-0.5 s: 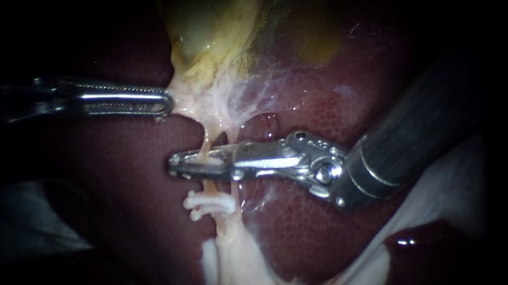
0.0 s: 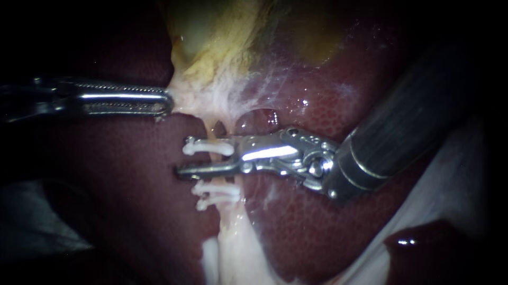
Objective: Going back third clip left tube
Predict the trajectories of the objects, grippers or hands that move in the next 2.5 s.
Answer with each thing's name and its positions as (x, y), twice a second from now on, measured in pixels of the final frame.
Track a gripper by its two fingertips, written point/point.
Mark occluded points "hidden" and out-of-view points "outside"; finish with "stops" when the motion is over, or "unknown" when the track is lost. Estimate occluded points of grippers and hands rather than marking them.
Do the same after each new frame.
white surgical clip: (208, 147) (208, 148) (207, 149) (210, 151) (216, 153) (220, 155)
pair of white surgical clips: (216, 195) (218, 194) (216, 194) (217, 196) (221, 200) (224, 202)
left gripper: (171, 96)/(171, 108) (169, 96)/(169, 108) (168, 96)/(168, 108) (174, 96)/(174, 108) (185, 96)/(185, 108) (192, 96)/(191, 108)
right gripper: (186, 140)/(176, 170) (211, 141)/(203, 176) (258, 142)/(255, 185) (291, 139)/(291, 188) (306, 134)/(305, 185) (314, 131)/(314, 183)

